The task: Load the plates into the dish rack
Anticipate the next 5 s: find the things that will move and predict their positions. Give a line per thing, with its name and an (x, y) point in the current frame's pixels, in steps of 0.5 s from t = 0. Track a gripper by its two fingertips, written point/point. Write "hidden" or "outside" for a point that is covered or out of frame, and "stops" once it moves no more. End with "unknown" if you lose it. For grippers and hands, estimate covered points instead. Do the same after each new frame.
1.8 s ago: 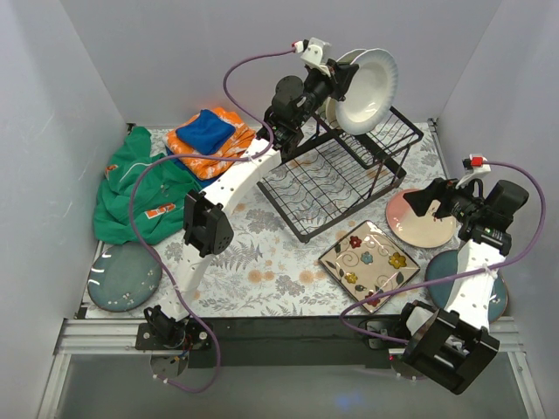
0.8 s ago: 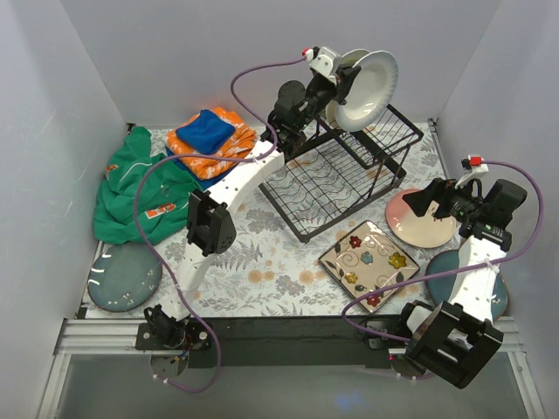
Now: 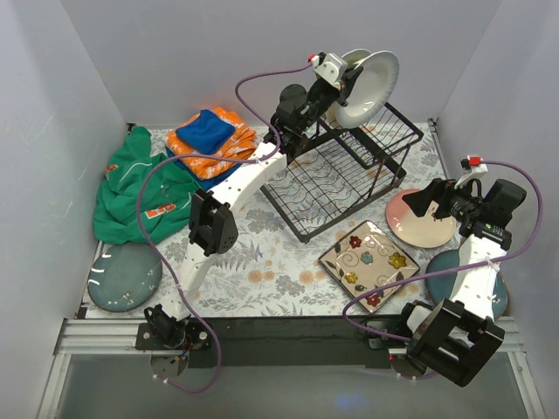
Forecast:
white round plate: (368, 90) (367, 89) (367, 91) (368, 91) (369, 91) (370, 93) (371, 95) (371, 98) (371, 100) stops
robot's left gripper: (359, 64)/(362, 66) (359, 64)/(362, 66) (361, 64)/(364, 67) (362, 67)/(365, 70) (364, 67)/(367, 70) (366, 69)/(369, 73) (367, 73)/(370, 76) (368, 77)/(370, 81) (367, 77)/(370, 81) (367, 79)/(370, 83) (364, 75)/(373, 85)

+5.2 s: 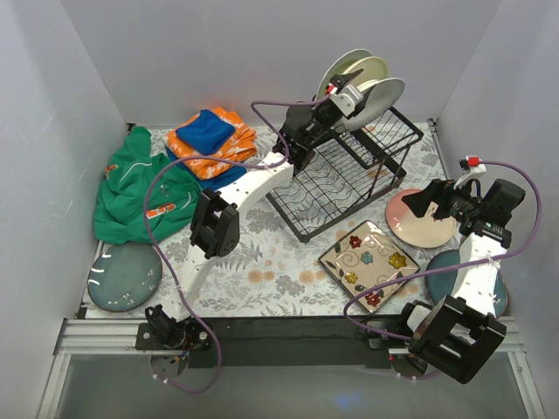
robot's left gripper: (361, 69)/(373, 83) (350, 61)/(366, 74) (349, 61)/(365, 74) (334, 48)/(360, 67) (343, 73)/(362, 93) (346, 89)/(365, 107) (343, 83)/(364, 100) (346, 86)/(364, 101) (346, 94)/(361, 106) (349, 95)/(358, 103) (348, 95)/(352, 99)

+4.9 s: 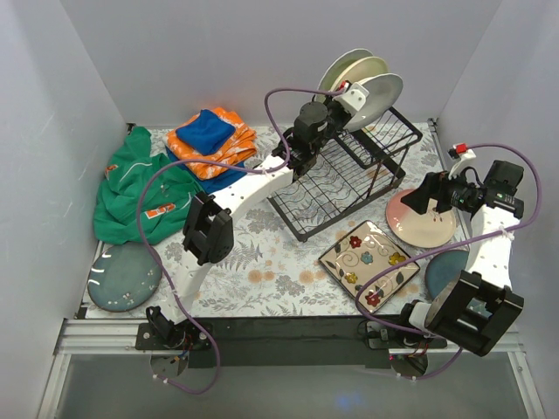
robot's left gripper: (348, 95)/(352, 98) (348, 98)/(352, 102) (346, 99)/(351, 102) (344, 101)/(348, 104) (342, 101)/(346, 104) (338, 100)/(343, 103) stops
robot's right gripper: (402, 198)/(423, 192) (401, 200)/(422, 194) (400, 201)/(421, 195) (400, 201)/(421, 196) (399, 203)/(420, 198) (399, 203)/(420, 198) (398, 205)/(418, 201) (398, 205)/(418, 201) (398, 205)/(418, 201) (406, 195)/(429, 189) (416, 163)/(442, 151)

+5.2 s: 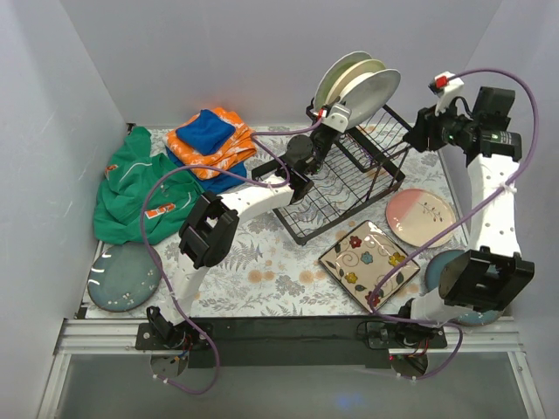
robot's left gripper: (338, 96)/(343, 99) (338, 96)/(343, 98) (338, 96)/(343, 98) (337, 95)/(343, 98) (339, 95)/(344, 98) (339, 96)/(344, 98) (338, 96)/(344, 99) (341, 95)/(346, 97) (343, 93)/(349, 96) (344, 92)/(350, 94) (347, 89)/(352, 91)
robot's right gripper: (404, 137)/(416, 130) (387, 113)/(388, 112) (385, 100)/(386, 100) (383, 100)/(383, 100) (383, 100)/(383, 100) (382, 100)/(382, 100) (380, 99)/(380, 99) (380, 98)/(380, 98) (378, 98)/(378, 98) stops

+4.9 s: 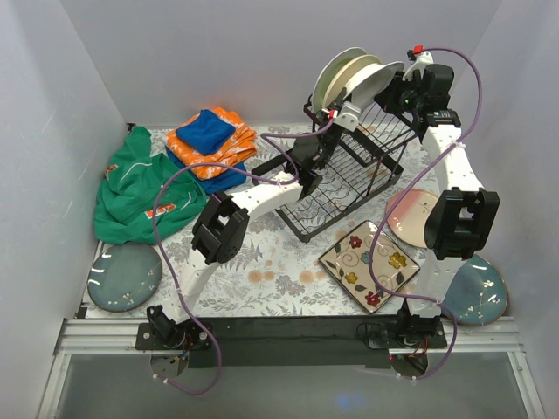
white round plate: (373, 89) (373, 89) (375, 92) (375, 93) (372, 96) (370, 100) (367, 101) (363, 100) stops
robot's left gripper: (347, 89)/(352, 91) (347, 88)/(352, 91) (351, 94)/(356, 96) (350, 94)/(356, 97) (347, 99)/(352, 101) (344, 103)/(349, 106) (338, 87)/(364, 98) (314, 76)/(345, 86) (289, 149)/(313, 158) (280, 236)/(298, 239) (282, 274)/(298, 270)
robot's right gripper: (375, 97)/(375, 97) (375, 97)/(375, 97) (375, 95)/(375, 95) (374, 96)/(374, 96) (373, 99)/(374, 99) (372, 102)/(373, 102) (368, 103)/(377, 103) (366, 102)/(383, 97) (374, 170)/(399, 148) (374, 247)/(392, 226) (374, 254)/(389, 233)

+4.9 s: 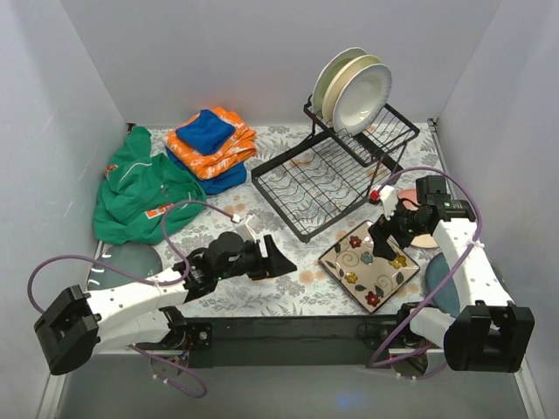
square floral plate: (369, 266) (369, 266) (369, 266) (369, 266) (370, 266) (362, 272) (343, 278) (342, 277) stops
robot's left gripper: (281, 270)/(296, 267) (292, 275)/(307, 267) (304, 282)/(320, 275) (327, 279)/(340, 274) (334, 278)/(342, 274) (324, 281)/(325, 280) (306, 285)/(308, 284) (304, 284)/(306, 283) (305, 280)/(307, 280) (306, 276)/(309, 276) (302, 277)/(305, 277)
robot's right gripper: (374, 253)/(389, 232) (380, 255)/(397, 235) (381, 256)/(397, 239) (382, 254)/(397, 236) (383, 254)/(398, 234) (383, 254)/(398, 234) (377, 257)/(390, 239) (366, 262)/(375, 247) (363, 256)/(372, 241) (357, 255)/(362, 244) (359, 251)/(359, 251)

